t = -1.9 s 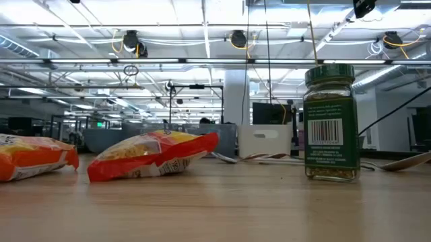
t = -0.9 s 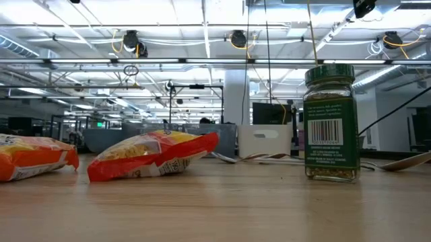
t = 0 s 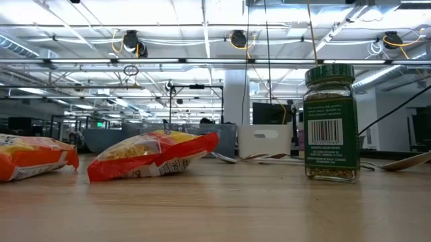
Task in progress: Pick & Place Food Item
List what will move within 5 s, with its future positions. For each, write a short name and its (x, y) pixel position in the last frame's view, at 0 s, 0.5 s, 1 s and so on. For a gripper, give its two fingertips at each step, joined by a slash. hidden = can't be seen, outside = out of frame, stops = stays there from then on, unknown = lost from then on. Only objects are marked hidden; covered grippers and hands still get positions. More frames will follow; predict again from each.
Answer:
robot's left gripper: outside outside outside outside outside (155, 17)/outside (163, 39)/(163, 25) (169, 52)/(167, 40) (170, 49)/(169, 37) stops
robot's right gripper: outside (283, 8)/(283, 8) (279, 36)/(279, 38) (281, 44)/(281, 48) (282, 50)/(282, 54) (293, 69)/(293, 70) (306, 83)/(308, 84) (307, 106)/(309, 109) (306, 109)/(309, 111) (306, 117)/(308, 118) (309, 118)/(311, 119)

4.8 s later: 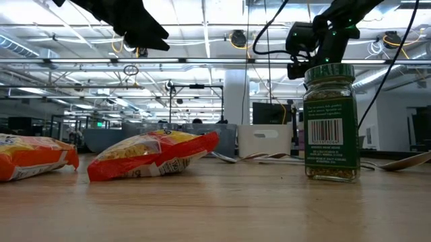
purple-label spice bottle: (307, 139) (307, 139) (307, 139) hidden (298, 82) (274, 72) (251, 61) (227, 51) (230, 53) stops
robot's left gripper: (170, 49)/(169, 37) (170, 49)/(169, 37) (170, 50)/(169, 37) (170, 49)/(170, 36) (172, 49)/(175, 38) (199, 49)/(199, 31) (213, 61)/(214, 45) (230, 52)/(230, 35) (241, 54)/(243, 38) stops
robot's right gripper: (309, 118)/(311, 119) (309, 119)/(311, 119) (312, 119)/(312, 119) (314, 106)/(314, 106) (302, 60)/(301, 64) (268, 51)/(265, 55) (248, 39)/(244, 44) (241, 30)/(237, 36) stops

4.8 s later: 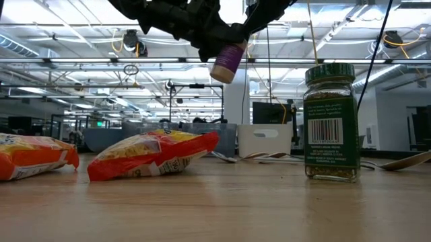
purple-label spice bottle: (230, 54) (230, 54) (228, 49) (221, 27) (225, 22) (230, 18) (233, 15) (234, 14) (234, 14) (233, 16) (232, 21)
robot's left gripper: (242, 51)/(242, 41) (242, 51)/(242, 41) (241, 51)/(241, 42) (227, 13)/(225, 2) (230, 2)/outside (241, 14)/(240, 1) (242, 9)/outside (243, 3)/outside (242, 11)/outside (237, 6)/outside (202, 10)/outside
robot's right gripper: (243, 32)/(238, 37) (240, 29)/(235, 35) (246, 15)/(243, 20) (264, 21)/(262, 30) (254, 19)/(254, 34) (236, 22)/(236, 36) (227, 16)/(227, 31) (227, 16)/(227, 27) (227, 18)/(227, 27) (227, 19)/(227, 28) (227, 30)/(226, 39)

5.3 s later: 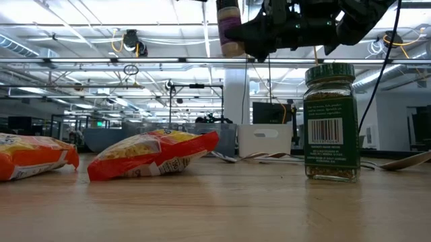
purple-label spice bottle: (230, 26) (230, 29) (230, 31) (230, 29) (230, 27) (230, 26) (229, 27) (226, 26) (213, 21) (198, 30) (188, 41)
robot's left gripper: (209, 1)/outside (226, 11)/outside (228, 13)/outside (231, 13)/(228, 1) (230, 15)/(228, 5) (233, 12)/(231, 4) (232, 12)/(230, 5) (229, 15)/(227, 9) (210, 13)/(208, 7) (193, 22)/(192, 13) (181, 42)/(180, 34)
robot's right gripper: (225, 34)/(225, 42) (225, 38)/(225, 45) (226, 39)/(225, 47) (225, 35)/(225, 42) (225, 32)/(225, 40) (225, 32)/(225, 40) (225, 32)/(225, 41) (226, 27)/(225, 43) (246, 21)/(247, 32) (259, 24)/(261, 33) (260, 35)/(263, 43)

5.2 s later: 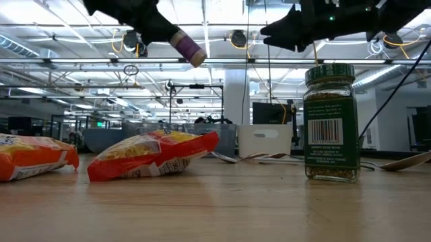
purple-label spice bottle: (185, 46) (156, 61) (151, 81) (160, 96) (166, 108) (169, 117) (171, 126) (172, 134) stops
robot's left gripper: (176, 40)/(176, 31) (146, 55)/(149, 48) (147, 74)/(150, 69) (161, 85)/(164, 82) (165, 102)/(168, 100) (170, 112)/(173, 112) (173, 112)/(176, 112) (174, 120)/(176, 120) stops
robot's right gripper: (261, 32)/(264, 41) (264, 44)/(268, 54) stops

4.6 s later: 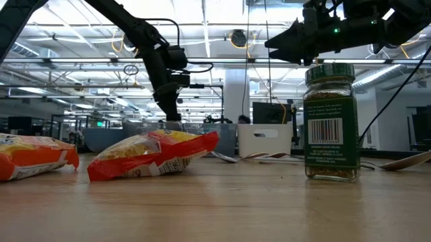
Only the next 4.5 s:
robot's left gripper: (175, 120)/(177, 120) (175, 120)/(178, 119) (175, 119)/(179, 119) (172, 105)/(176, 105) (162, 57)/(167, 56) (165, 45)/(174, 38) (170, 17)/(174, 5) (145, 20)/(142, 4) (132, 21)/(120, 1) (140, 42)/(132, 27)
robot's right gripper: (264, 46)/(269, 56) (264, 46)/(269, 56) (264, 47)/(269, 57) (265, 49)/(269, 59) (265, 50)/(269, 58) (264, 46)/(269, 56) (264, 42)/(267, 56) (265, 29)/(264, 46) (249, 40)/(247, 58) (255, 72)/(258, 79)

